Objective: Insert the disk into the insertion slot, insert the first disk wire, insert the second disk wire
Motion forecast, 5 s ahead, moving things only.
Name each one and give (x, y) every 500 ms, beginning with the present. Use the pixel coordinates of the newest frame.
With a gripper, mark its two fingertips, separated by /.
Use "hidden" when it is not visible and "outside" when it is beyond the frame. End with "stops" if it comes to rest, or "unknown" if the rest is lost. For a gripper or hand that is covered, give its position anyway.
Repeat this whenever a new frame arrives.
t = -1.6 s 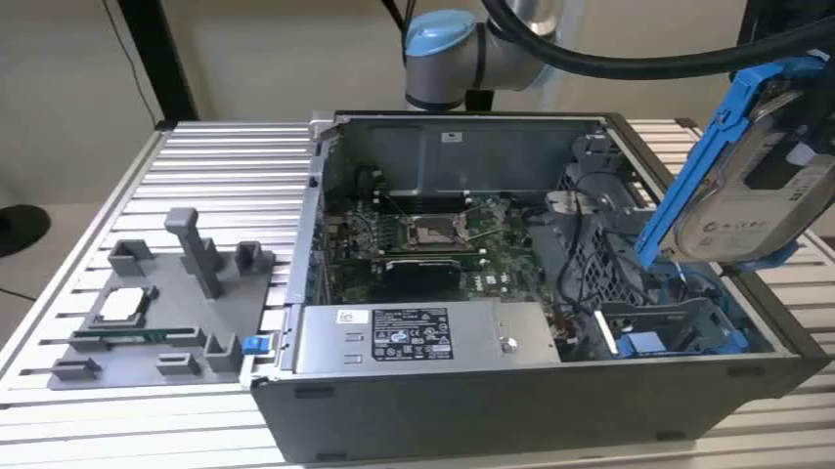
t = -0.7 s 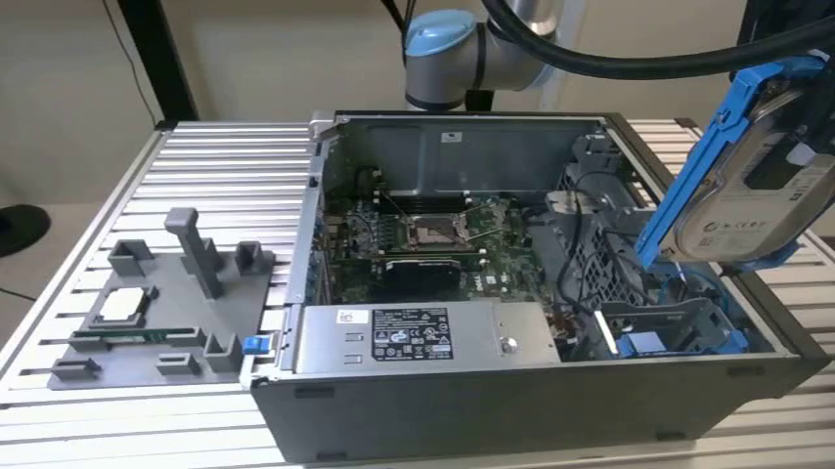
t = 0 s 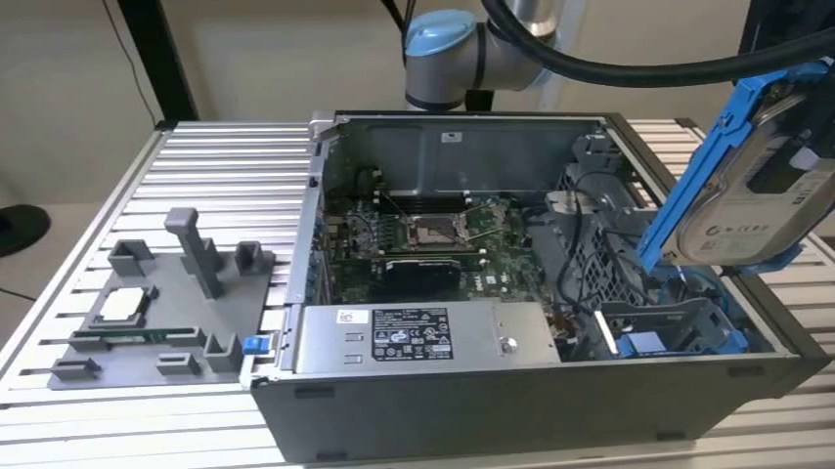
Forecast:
hard disk in blue caddy: (761, 179) (761, 188) (759, 197) (756, 203) (754, 206) (750, 211) (742, 218) (735, 225) (730, 231) (727, 236) (723, 237)
gripper: (750, 178)/(750, 178) (752, 186)/(752, 186) (747, 197)/(747, 197) (743, 203)/(743, 203) (743, 203)/(743, 203) (739, 208)/(739, 208) (733, 217)/(733, 217) (726, 223)/(726, 223) (722, 228)/(722, 228) (718, 232)/(718, 232) (714, 233)/(714, 233)

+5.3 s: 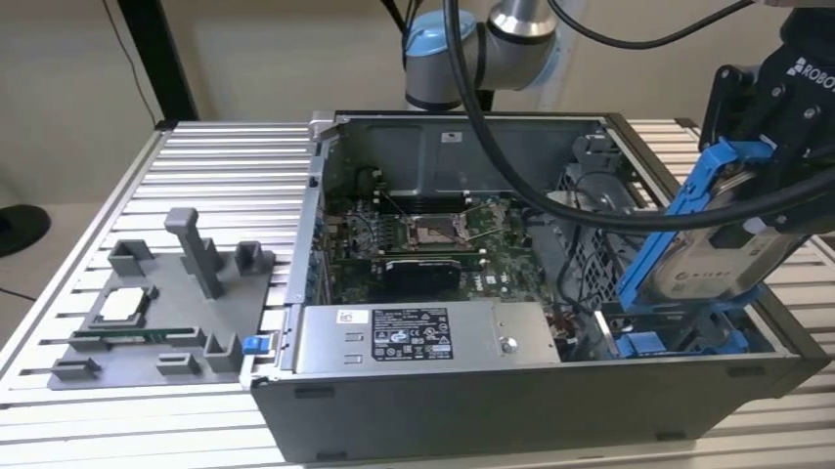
hard disk in blue caddy: (720, 237) (720, 236) (719, 236) (718, 235) (718, 234) (717, 236) (715, 238) (709, 246) (705, 253) (701, 258) (697, 262)
gripper: (713, 233)/(713, 233) (713, 232)/(713, 232) (711, 231)/(711, 231) (710, 230)/(710, 230) (710, 230)/(710, 230) (709, 230)/(709, 230) (707, 233)/(707, 233) (703, 240)/(703, 240) (702, 248)/(702, 248) (699, 254)/(699, 254) (697, 257)/(697, 257)

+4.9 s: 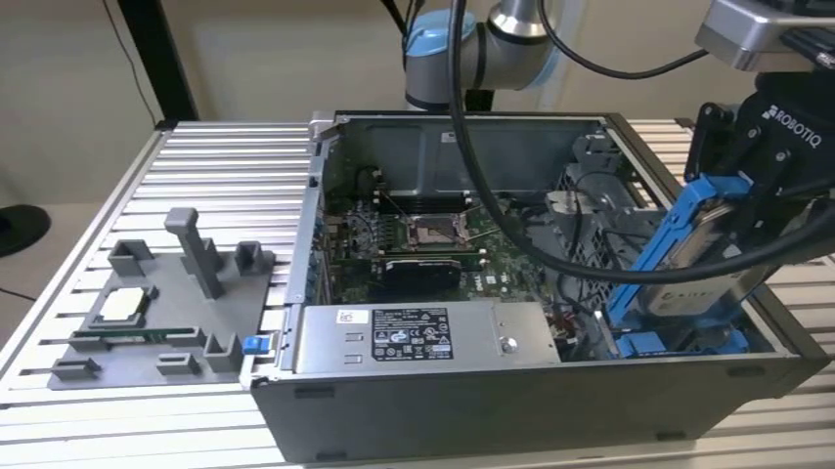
hard disk in blue caddy: (698, 262) (695, 265) (693, 268) (690, 272) (687, 276) (681, 283) (677, 288) (675, 292) (675, 292) (666, 304) (654, 320)
gripper: (698, 257)/(698, 257) (695, 260)/(695, 260) (691, 263)/(691, 263) (688, 266)/(688, 266) (683, 270)/(683, 270) (679, 277)/(679, 277) (674, 284)/(674, 284) (671, 287)/(671, 287) (671, 287)/(671, 287) (671, 287)/(671, 287) (654, 240)/(710, 322)

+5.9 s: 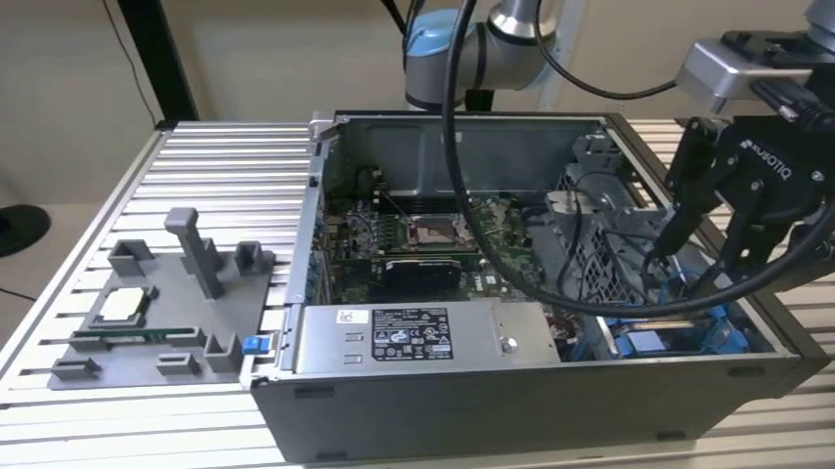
gripper: (662, 225)/(721, 307) (669, 213)/(731, 295) (670, 212)/(732, 294) (676, 212)/(739, 293) (677, 211)/(740, 291) (671, 208)/(732, 285) (665, 202)/(723, 277) (660, 197)/(716, 270) stops

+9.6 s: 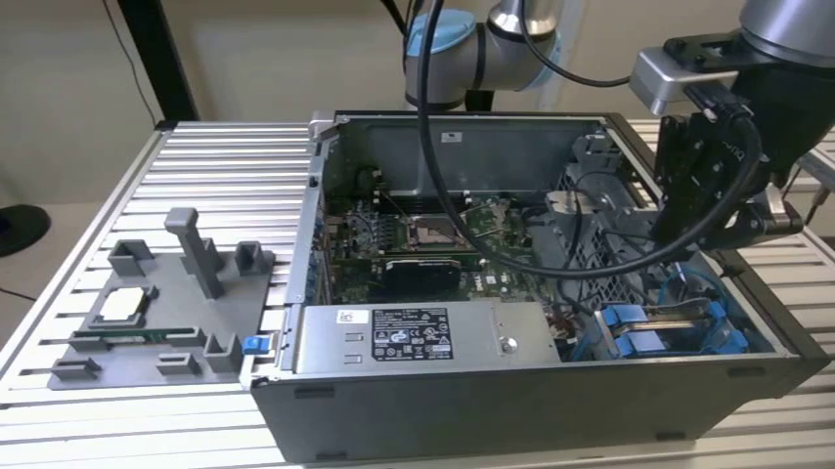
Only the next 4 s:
gripper: (651, 204)/(701, 276) (650, 204)/(700, 277) (654, 214)/(689, 268) (665, 244)/(665, 244) (664, 244)/(664, 244) (664, 244)/(664, 244) (664, 244)/(664, 244) (667, 247)/(667, 247) (674, 253)/(674, 253)

